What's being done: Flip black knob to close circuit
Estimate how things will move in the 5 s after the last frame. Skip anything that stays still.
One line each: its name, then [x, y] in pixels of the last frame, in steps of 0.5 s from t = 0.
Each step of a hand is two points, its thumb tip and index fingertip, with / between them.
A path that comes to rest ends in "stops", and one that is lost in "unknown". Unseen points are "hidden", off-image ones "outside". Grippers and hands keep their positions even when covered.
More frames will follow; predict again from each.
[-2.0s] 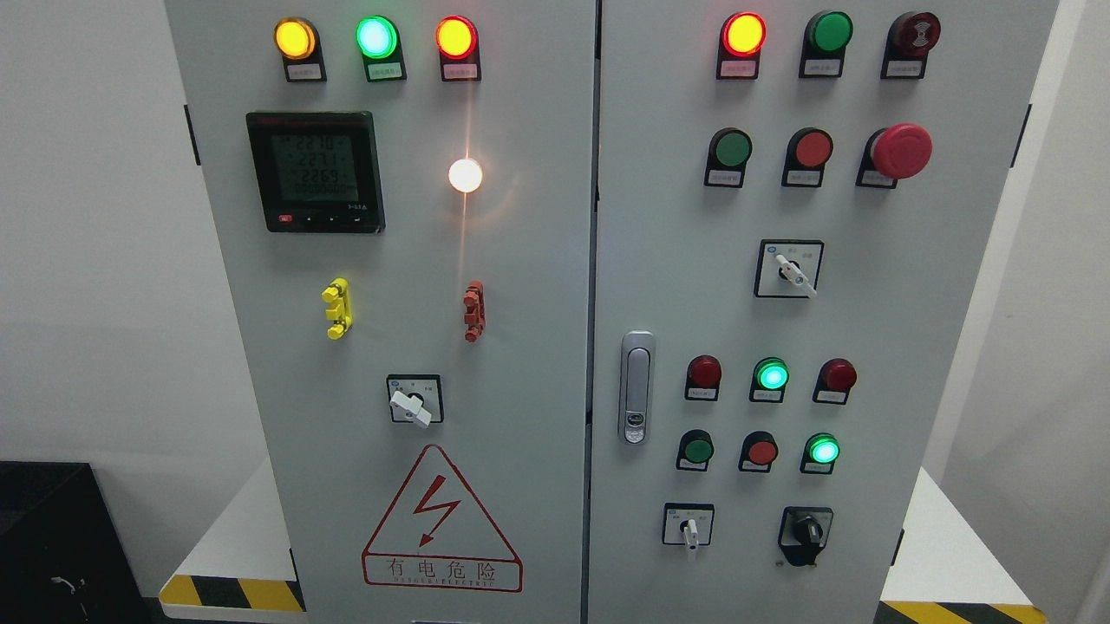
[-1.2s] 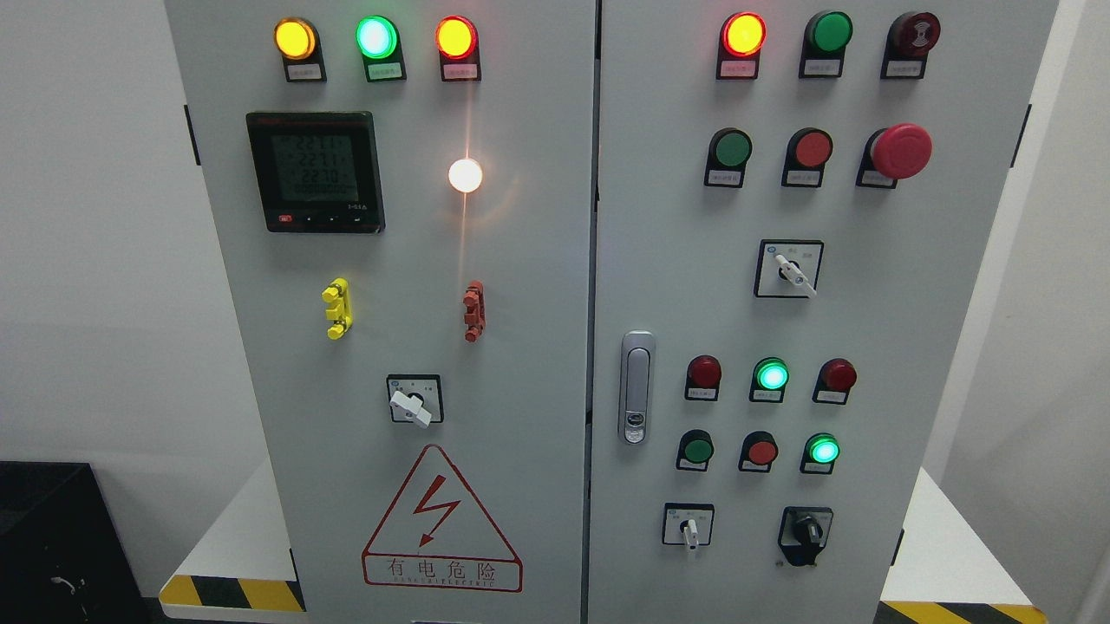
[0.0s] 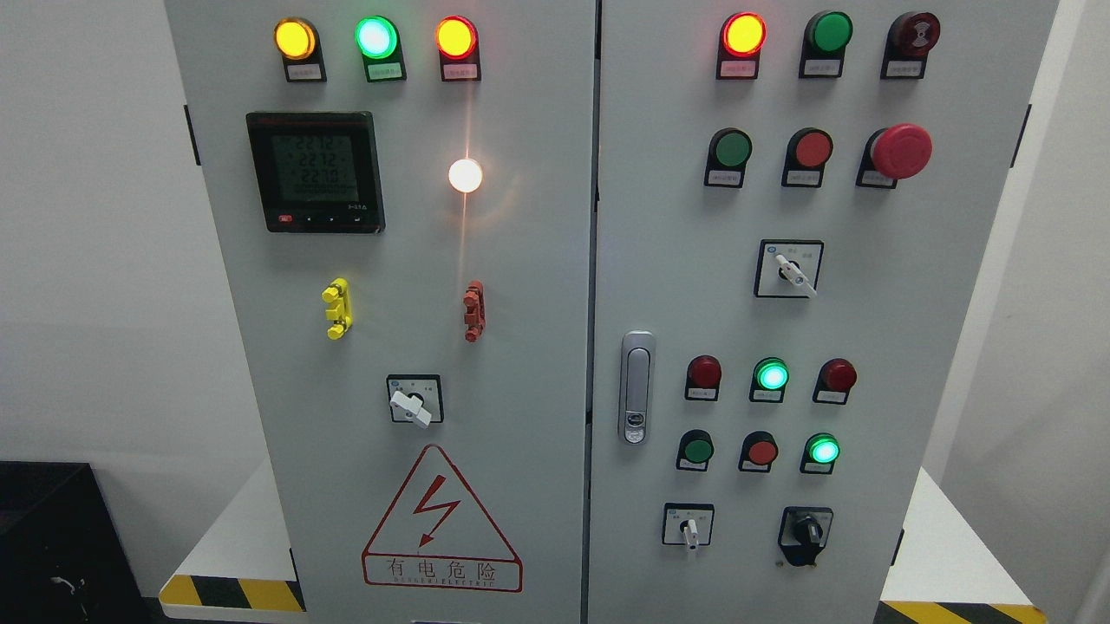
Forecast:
five-fingered robot hand: outside outside outside outside outside outside outside [756, 622]/[826, 610] [757, 601]/[835, 585] [761, 578]/[848, 560] [768, 563]/[857, 545]

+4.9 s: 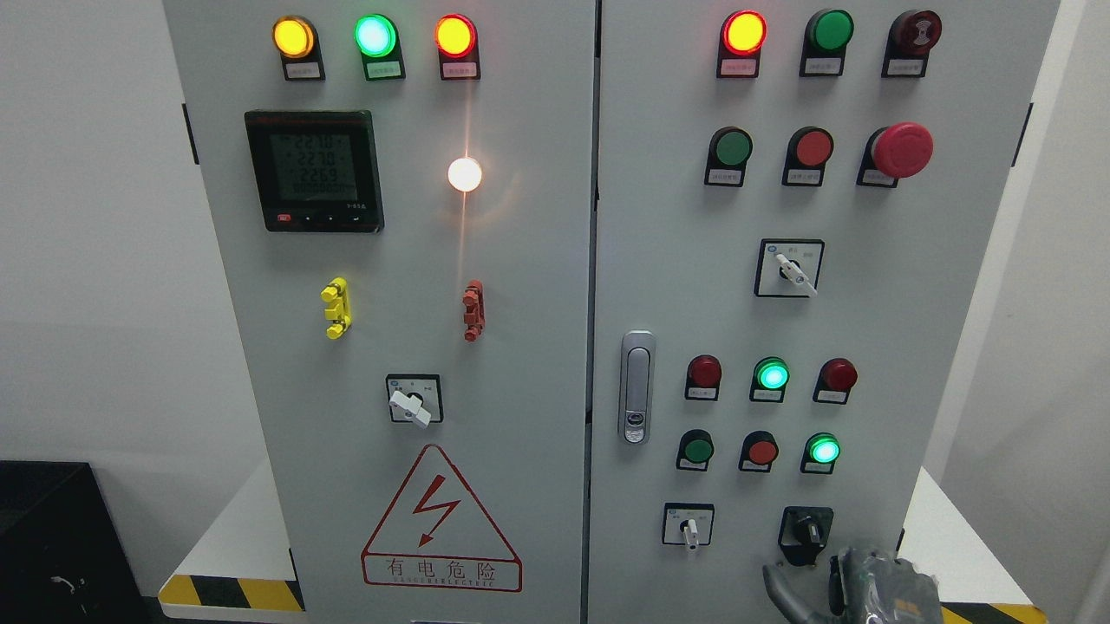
five-fingered robot hand: [767, 565]/[855, 548] [775, 553]/[865, 536] [787, 551]/[876, 533] [793, 553]/[884, 532] [797, 555]/[890, 532] [803, 555]/[894, 532] [809, 555]/[898, 532] [811, 555]/[901, 532] [812, 554]/[902, 530] [803, 550]/[893, 530] [792, 555]/[879, 539]

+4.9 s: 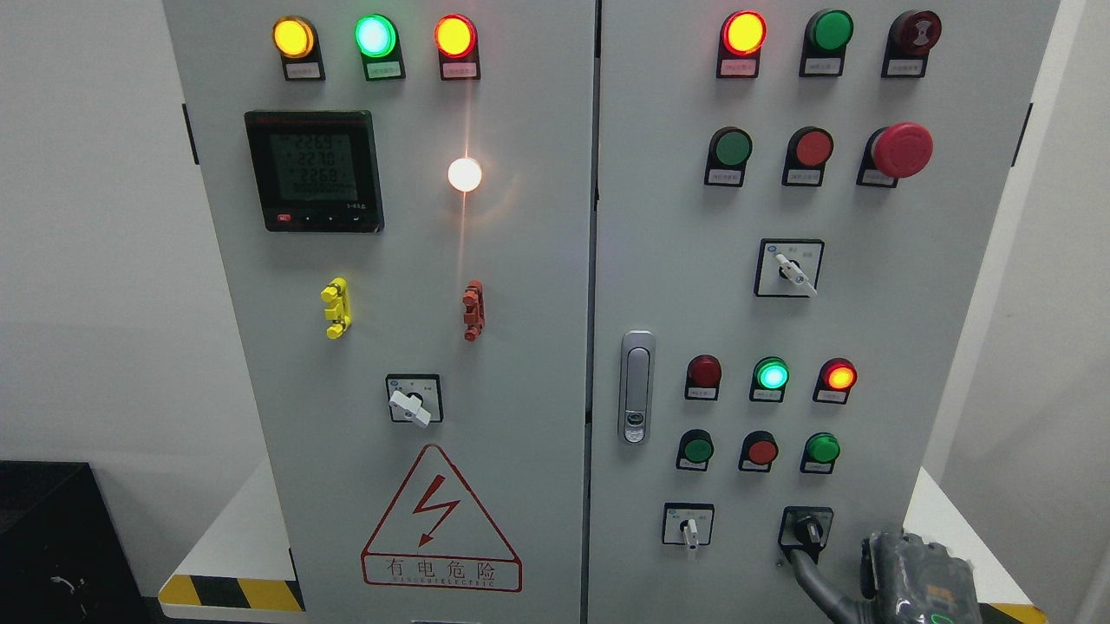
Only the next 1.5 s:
five-fingered robot hand: [794, 553]/[881, 536] [780, 563]/[869, 551] [774, 619]/[862, 605] outside

